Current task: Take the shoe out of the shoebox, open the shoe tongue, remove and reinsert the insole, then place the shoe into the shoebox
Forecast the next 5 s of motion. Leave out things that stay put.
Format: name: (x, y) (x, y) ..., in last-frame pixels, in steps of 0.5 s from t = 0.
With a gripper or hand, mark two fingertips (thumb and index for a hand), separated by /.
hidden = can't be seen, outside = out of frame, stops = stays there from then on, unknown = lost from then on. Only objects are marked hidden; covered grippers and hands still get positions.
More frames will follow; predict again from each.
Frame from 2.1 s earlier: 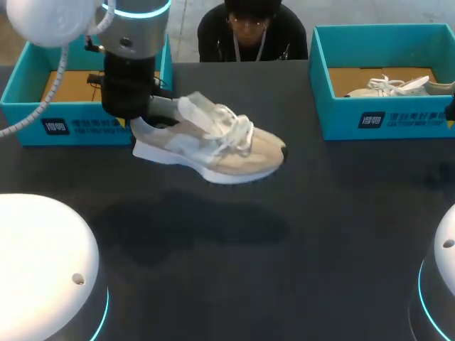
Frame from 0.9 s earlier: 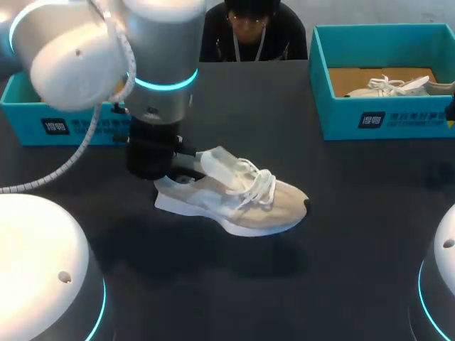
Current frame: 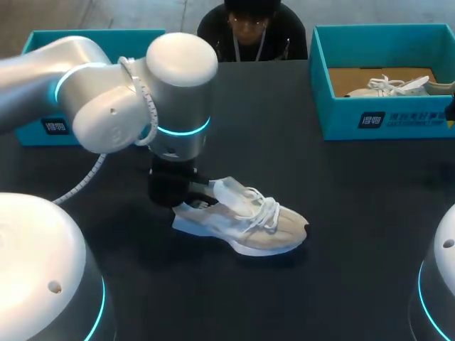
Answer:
robot's left gripper: (173, 201)/(166, 200) (183, 207)/(176, 205) (192, 207)/(170, 202) (200, 192)/(161, 190) (192, 180)/(151, 182) (198, 179)/(157, 179) (192, 169)/(153, 175) (170, 161)/(135, 177) (152, 165)/(122, 189) (130, 165)/(106, 195) (115, 177)/(98, 212)

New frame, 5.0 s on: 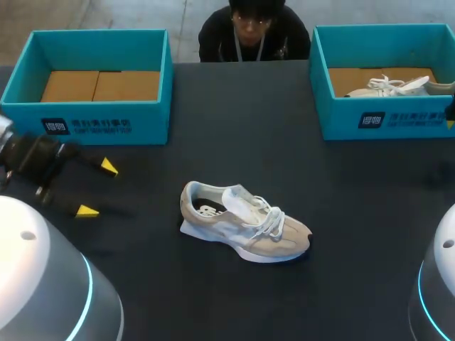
human hand on the left: outside outside outside outside outside outside (234, 62)/(229, 61) (237, 60)/(232, 61) (239, 59)/(235, 61) (242, 57)/(238, 61) (243, 56)/(239, 61)
robot's left gripper: (115, 177)/(98, 212) (99, 195)/(93, 231) (99, 204)/(100, 239) (102, 204)/(102, 239) (102, 204)/(102, 238) (104, 198)/(103, 231) (112, 189)/(106, 220) (114, 197)/(109, 228) stops

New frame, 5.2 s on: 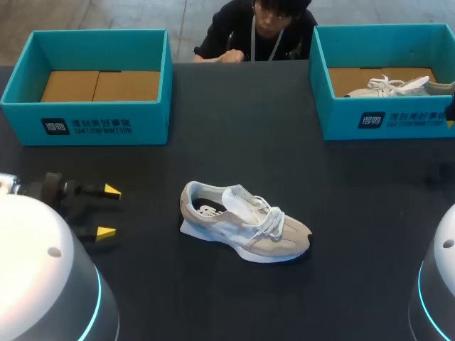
human hand on the left: (243, 55)/(239, 60) (240, 59)/(236, 62) (240, 58)/(235, 61) (238, 60)/(234, 62) (234, 61)/(230, 63) (240, 59)/(235, 62) (237, 62)/(232, 63) (234, 62)/(230, 63) outside outside (232, 60)/(228, 63)
robot's left gripper: (119, 198)/(115, 230) (138, 193)/(129, 225) (155, 187)/(145, 219) (161, 185)/(149, 215) (161, 185)/(149, 215) (165, 187)/(152, 217) (181, 192)/(168, 223) (187, 189)/(175, 219) (192, 191)/(178, 218) (199, 194)/(184, 222) (205, 198)/(190, 225)

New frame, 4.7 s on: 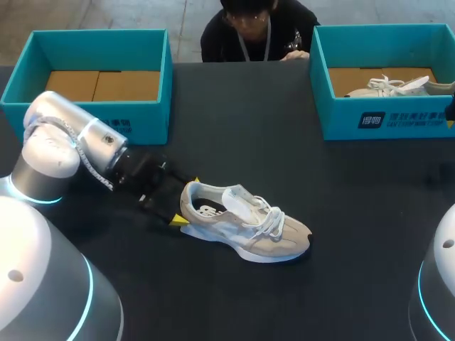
beige and white sneaker: (244, 224) (244, 224) (241, 217) (238, 212) (234, 210) stops
human hand on the left: outside (232, 60)/(228, 63) outside outside outside (229, 61)/(225, 62) (228, 62)/(223, 62) (227, 62)/(221, 62) (225, 61)/(219, 62) stops
human hand on the right: (281, 60)/(291, 59) (278, 60)/(289, 58) (273, 59)/(285, 58) (269, 58)/(282, 58) (270, 59)/(283, 59) (275, 60)/(287, 60) (277, 60)/(287, 60) (278, 60)/(287, 60) (278, 60)/(288, 60) (272, 60)/(283, 59) (268, 60)/(280, 59)
robot's left gripper: (203, 195)/(188, 222) (207, 200)/(193, 227) (205, 199)/(194, 224) (196, 194)/(190, 219) (189, 197)/(186, 223) (189, 203)/(187, 229) stops
robot's right gripper: (450, 125)/outside (450, 125)/outside (450, 125)/outside (450, 125)/outside (450, 125)/outside (450, 125)/outside (450, 125)/outside (445, 125)/outside (400, 117)/(442, 119) (365, 126)/(407, 127) (348, 133)/(389, 131)

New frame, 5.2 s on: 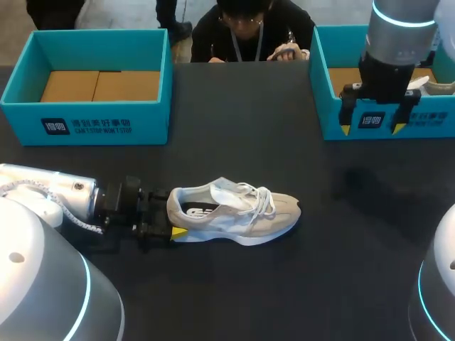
human hand on the left: (223, 62)/(218, 63) (245, 61)/(240, 62) (267, 60)/(261, 61) outside outside outside outside outside outside outside outside
human hand on the right: (267, 60)/(279, 59) (276, 59)/(287, 58) (284, 58)/(294, 57) outside outside outside outside outside outside outside outside
robot's right gripper: (348, 133)/(389, 131) (342, 126)/(382, 126) (310, 128)/(351, 128) (270, 137)/(312, 136) (233, 146)/(274, 144) (229, 146)/(270, 144) (229, 146)/(270, 144) (212, 150)/(254, 149) (199, 162)/(241, 160) (189, 176)/(230, 173) (189, 195)/(229, 190)

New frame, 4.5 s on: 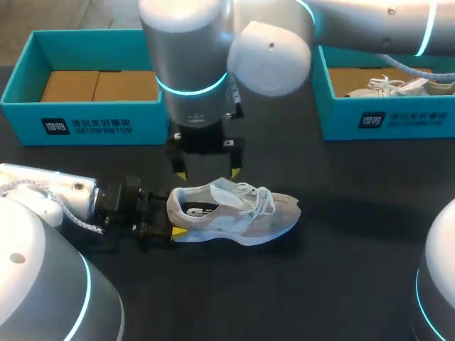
robot's right gripper: (189, 176)/(230, 173) (189, 195)/(229, 190) (196, 202)/(233, 195) (202, 209)/(238, 200) (207, 213)/(241, 203) (216, 214)/(249, 202) (223, 209)/(257, 197) (233, 199)/(252, 193) (238, 195)/(238, 195) (254, 199)/(255, 199) (264, 195)/(265, 195)

